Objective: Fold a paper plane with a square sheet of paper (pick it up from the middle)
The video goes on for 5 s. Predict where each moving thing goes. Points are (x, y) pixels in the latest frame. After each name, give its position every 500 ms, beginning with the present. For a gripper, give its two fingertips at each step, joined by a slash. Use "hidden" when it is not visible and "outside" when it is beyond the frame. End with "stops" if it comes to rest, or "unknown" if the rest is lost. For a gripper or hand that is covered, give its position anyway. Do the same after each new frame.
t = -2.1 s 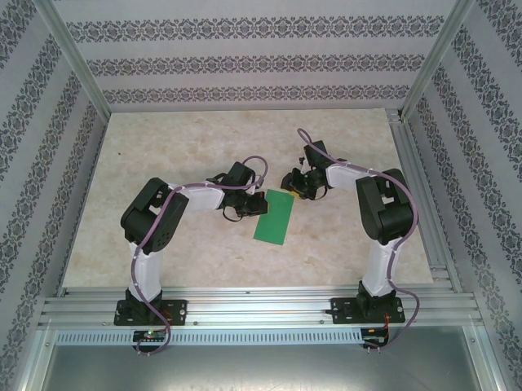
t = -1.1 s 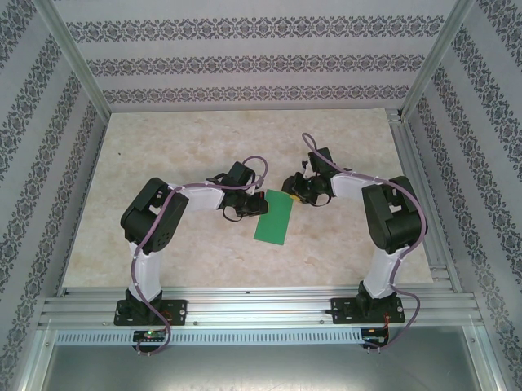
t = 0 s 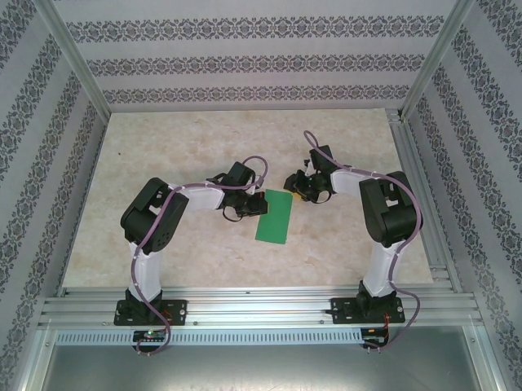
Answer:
robot's left gripper: (266, 213)/(267, 213) (266, 213)/(266, 213) (266, 213)/(266, 213) (266, 213)/(266, 213) (266, 214)/(266, 214) (266, 214)/(266, 214) (266, 214)/(266, 214) (266, 214)/(266, 214) (256, 199)/(260, 198) (212, 207)/(216, 204) (214, 204)/(218, 201)
robot's right gripper: (285, 189)/(292, 194) (279, 185)/(286, 189) (278, 206)/(285, 211) (276, 219)/(282, 223) (273, 226)/(280, 230) (273, 232)/(280, 236) (272, 238)/(279, 242) (273, 241)/(281, 245) (281, 221)/(293, 221) (254, 241)/(266, 235) (255, 242)/(266, 236)

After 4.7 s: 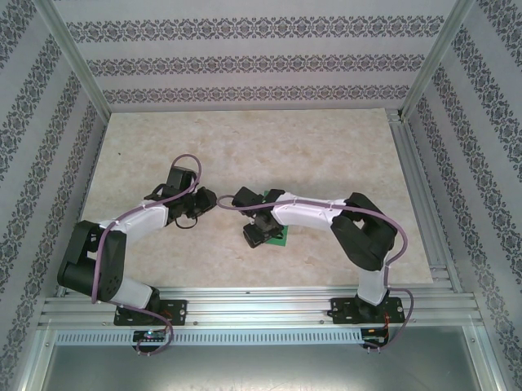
robot's left gripper: (213, 205)/(216, 202) (214, 204)/(218, 201) (215, 204)/(219, 202) (216, 205)/(220, 202) (218, 204)/(222, 201) (221, 203)/(225, 200) stops
robot's right gripper: (254, 242)/(266, 235) (256, 240)/(265, 236) (257, 236)/(265, 233) (256, 235)/(264, 232) (257, 233)/(264, 231) (258, 231)/(267, 229) (257, 231)/(266, 230) (257, 231)/(267, 230) (257, 230)/(267, 229) (255, 239)/(269, 234) (257, 239)/(270, 233)

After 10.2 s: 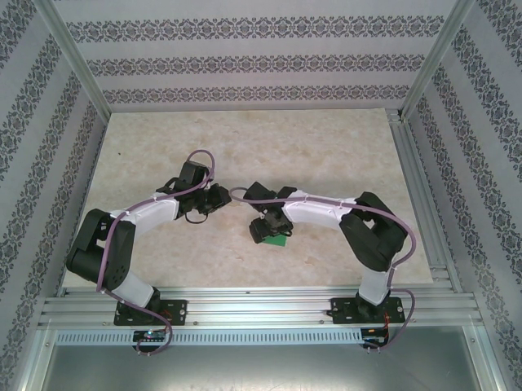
robot's left gripper: (226, 203)/(230, 200) (226, 203)/(230, 200) (227, 202)/(231, 200) (244, 212)/(249, 209) (254, 215)/(259, 211) (258, 212)/(264, 207) (261, 213)/(266, 208) (262, 212)/(267, 208) stops
robot's right gripper: (259, 237)/(277, 229) (263, 237)/(278, 231) (265, 233)/(277, 231) (265, 230)/(277, 231) (264, 229)/(276, 230) (264, 229)/(275, 230) (264, 229)/(275, 230) (264, 229)/(275, 230) (264, 229)/(276, 230) (263, 227)/(279, 225) (269, 224)/(281, 223)

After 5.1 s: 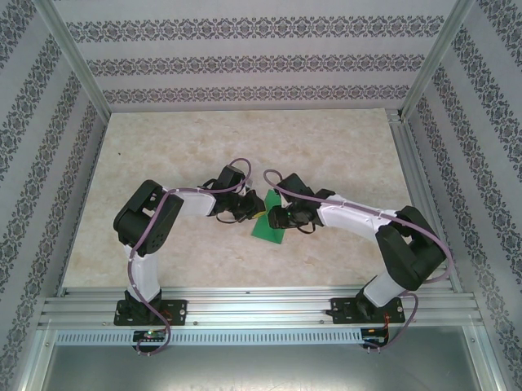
robot's left gripper: (265, 213)/(266, 211) (259, 211)/(268, 205) (254, 207)/(265, 200) (255, 207)/(264, 201) (259, 210)/(262, 208) (266, 220)/(269, 218) (267, 218)/(270, 217) (253, 199)/(262, 194) (251, 204)/(257, 201) (269, 214)/(273, 212) (272, 218)/(275, 217)
robot's right gripper: (272, 223)/(280, 222) (276, 222)/(278, 222) (268, 222)/(270, 222) (272, 223)/(275, 223) (273, 220)/(277, 221) (274, 220)/(278, 221) (276, 220)/(280, 221) stops

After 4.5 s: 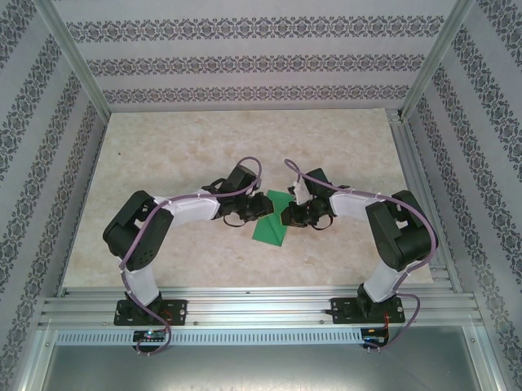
robot's left gripper: (269, 214)/(273, 212) (272, 218)/(275, 217) (271, 220)/(273, 219) (270, 220)/(274, 219) (272, 218)/(277, 216) (275, 219)/(280, 217) (275, 219)/(279, 218) (277, 220)/(280, 219) (275, 225)/(278, 224) stops

